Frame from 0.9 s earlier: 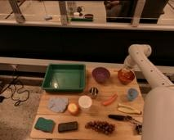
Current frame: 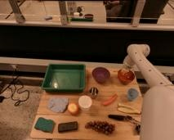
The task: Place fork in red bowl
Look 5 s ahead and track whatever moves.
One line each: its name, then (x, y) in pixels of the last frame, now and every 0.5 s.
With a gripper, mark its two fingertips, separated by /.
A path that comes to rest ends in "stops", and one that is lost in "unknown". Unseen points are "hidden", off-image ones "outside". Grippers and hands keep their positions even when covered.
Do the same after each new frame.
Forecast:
brown fork: (122, 74) (122, 74) (122, 74) (121, 73) (120, 73) (119, 72) (119, 73) stops
robot's right gripper: (120, 71)/(120, 68) (120, 71)/(120, 68) (120, 71)/(120, 68) (120, 72)/(120, 67) (120, 76)/(121, 63) stops

